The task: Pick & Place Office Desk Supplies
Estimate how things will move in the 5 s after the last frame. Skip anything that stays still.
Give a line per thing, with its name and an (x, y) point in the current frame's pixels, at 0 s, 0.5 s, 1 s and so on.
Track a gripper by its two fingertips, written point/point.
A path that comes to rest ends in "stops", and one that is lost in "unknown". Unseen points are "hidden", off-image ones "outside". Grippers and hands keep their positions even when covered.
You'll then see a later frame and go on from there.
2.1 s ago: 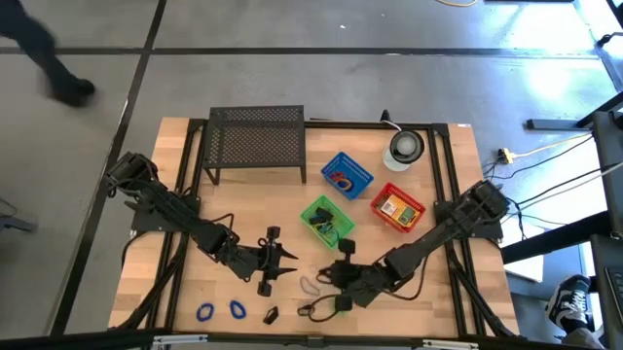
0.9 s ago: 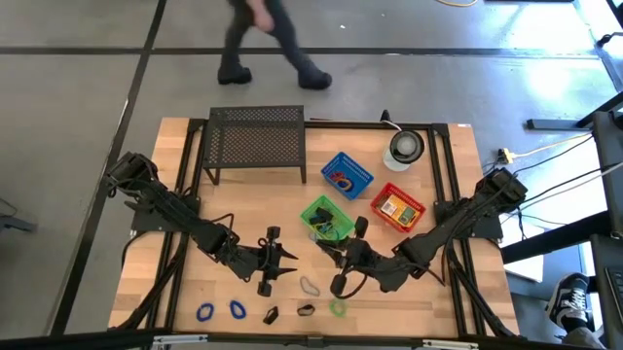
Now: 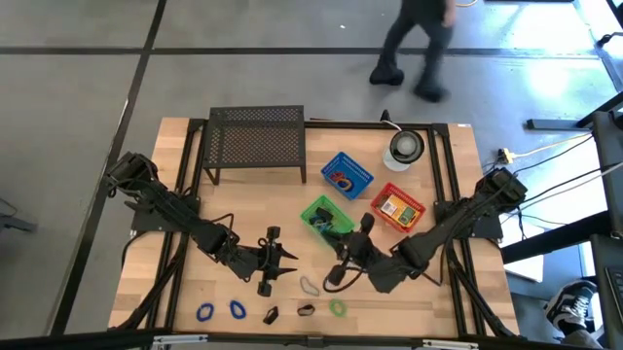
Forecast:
robot's left gripper: (298, 260)/(297, 269) (298, 259)/(297, 269) (298, 260)/(297, 269) (298, 260)/(297, 269) (298, 260)/(297, 269) (298, 260)/(297, 269) (298, 260)/(297, 269) (298, 260)/(297, 269) (303, 261)/(301, 270) (305, 265)/(304, 274) (306, 277)/(304, 286)
robot's right gripper: (322, 231)/(323, 231) (326, 232)/(326, 232) (327, 226)/(327, 225) (328, 224)/(328, 224) (327, 225)/(329, 223) (324, 227)/(332, 220) (314, 274)/(316, 264) (318, 284)/(320, 274) stops

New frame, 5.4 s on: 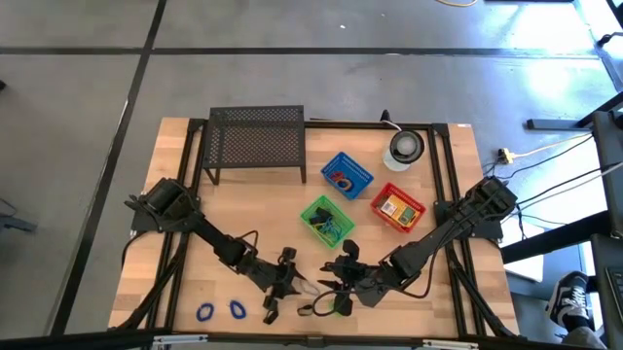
light blue rubber band: (310, 286) (310, 286) (310, 286) (308, 286) (306, 280) (304, 266) (303, 264) (307, 263) (307, 262) (307, 263) (307, 255)
robot's left gripper: (305, 280)/(301, 292) (306, 272)/(301, 287) (308, 274)/(303, 288) (301, 282)/(299, 287) (294, 271)/(294, 272) (295, 248)/(295, 248) (288, 267)/(288, 268) (297, 259)/(297, 260) (297, 262)/(297, 262) (295, 264)/(295, 265) (293, 255)/(293, 264)
robot's right gripper: (319, 280)/(321, 270) (318, 280)/(321, 269) (318, 279)/(321, 269) (318, 280)/(321, 269) (318, 281)/(320, 270) (309, 281)/(310, 270) (298, 278)/(299, 259) (296, 276)/(296, 256) (296, 267)/(297, 255) (296, 265)/(296, 264) (296, 264)/(296, 264)

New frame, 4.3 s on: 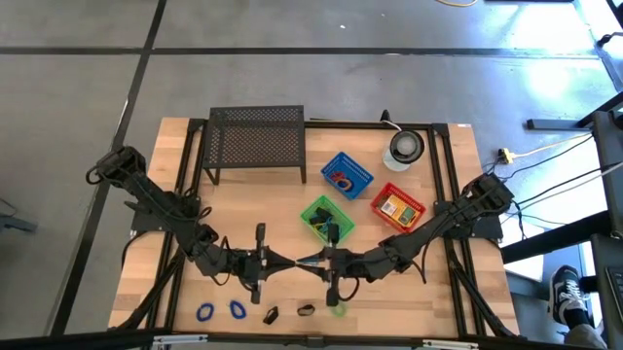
light blue rubber band: (307, 263) (307, 263) (307, 243) (319, 229) (326, 226) (328, 229) hidden hidden hidden hidden hidden
robot's left gripper: (295, 264)/(295, 264) (295, 262)/(295, 264) (284, 237)/(288, 251) (282, 232)/(287, 246) (282, 232)/(287, 246) (281, 228)/(286, 241) (281, 229)/(286, 243) (281, 244)/(284, 258) (253, 259)/(254, 269) (205, 297)/(206, 309) (206, 298)/(205, 310)
robot's right gripper: (296, 264)/(297, 260) (296, 265)/(296, 265) (299, 244)/(299, 244) (323, 218)/(323, 218) (327, 228)/(327, 228) (326, 232)/(328, 229) (324, 234)/(330, 226) (324, 225)/(330, 213) stops

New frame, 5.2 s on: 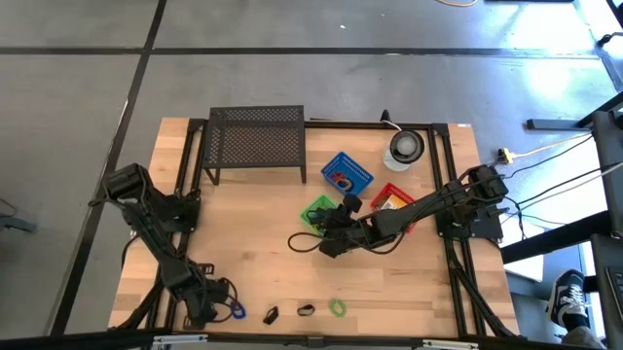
blue hair tie: hidden hidden hidden hidden (293, 220) (296, 216) (298, 215) (304, 211) (311, 205) (319, 198) (334, 176)
robot's left gripper: (207, 296)/(205, 307) (209, 296)/(209, 297) (250, 276)/(250, 277) (268, 217)/(268, 218) (288, 209)/(288, 210) (298, 207)/(298, 208) (300, 208)/(301, 209) (300, 208)/(301, 209) (301, 211)/(301, 212) (299, 212)/(300, 220) (299, 210)/(300, 222)
robot's right gripper: (320, 224)/(327, 212) (320, 223)/(327, 211) (313, 230)/(318, 217) (305, 241)/(309, 229) (300, 245)/(302, 232) (302, 232)/(306, 219) (299, 220)/(304, 207) (294, 223)/(299, 210) (296, 216)/(297, 214) (310, 205)/(311, 203) (343, 172)/(345, 171)

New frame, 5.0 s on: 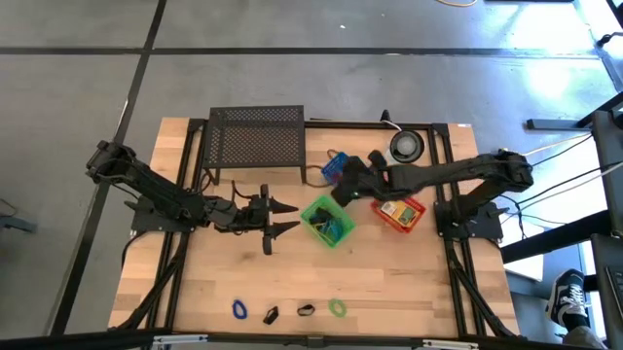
blue hair tie: (239, 309) (239, 309) (239, 309) (239, 309) (239, 309) (239, 309) (239, 309) (243, 304) (258, 290) (280, 259) (293, 227)
robot's left gripper: (299, 210)/(300, 222) (299, 210)/(300, 222) (299, 210)/(300, 222) (295, 228)/(295, 240) (252, 290)/(248, 299) (245, 293)/(242, 302) (244, 302)/(238, 310) (254, 288)/(249, 294) (255, 290)/(254, 291) (286, 261)/(286, 262) (297, 212)/(297, 213)
robot's right gripper: (343, 172)/(345, 171) (349, 174)/(350, 174) (347, 177)/(353, 172) (345, 189)/(352, 182) (346, 221)/(351, 212) (345, 227)/(351, 219) (345, 227)/(351, 219) (344, 228)/(350, 220) (344, 228)/(350, 220) (342, 224)/(349, 217) (321, 229)/(327, 221)

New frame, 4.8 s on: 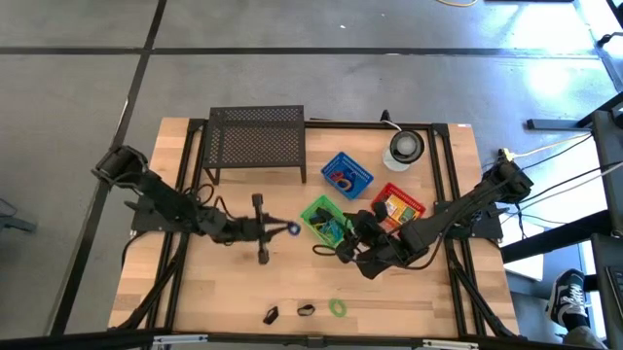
blue hair tie: (292, 228) (296, 224) (297, 223) (297, 223) (305, 214) (317, 198) (328, 187) (336, 178) stops
robot's left gripper: (294, 224)/(294, 226) (297, 213)/(297, 214) (298, 219)/(299, 220) (298, 219)/(299, 220) (299, 222)/(299, 224) (297, 211)/(299, 225) (297, 209)/(299, 223) (297, 209)/(299, 223) (297, 209)/(299, 224) (297, 211)/(299, 225) (292, 256)/(287, 269)
robot's right gripper: (337, 221)/(343, 214) (304, 239)/(308, 230) (297, 237)/(300, 227) (295, 229)/(299, 221) (297, 226)/(297, 224) (316, 203)/(317, 202) (344, 175)/(345, 175) (352, 178)/(353, 177) (347, 181)/(356, 177) (340, 194)/(351, 188) (331, 246)/(337, 234)

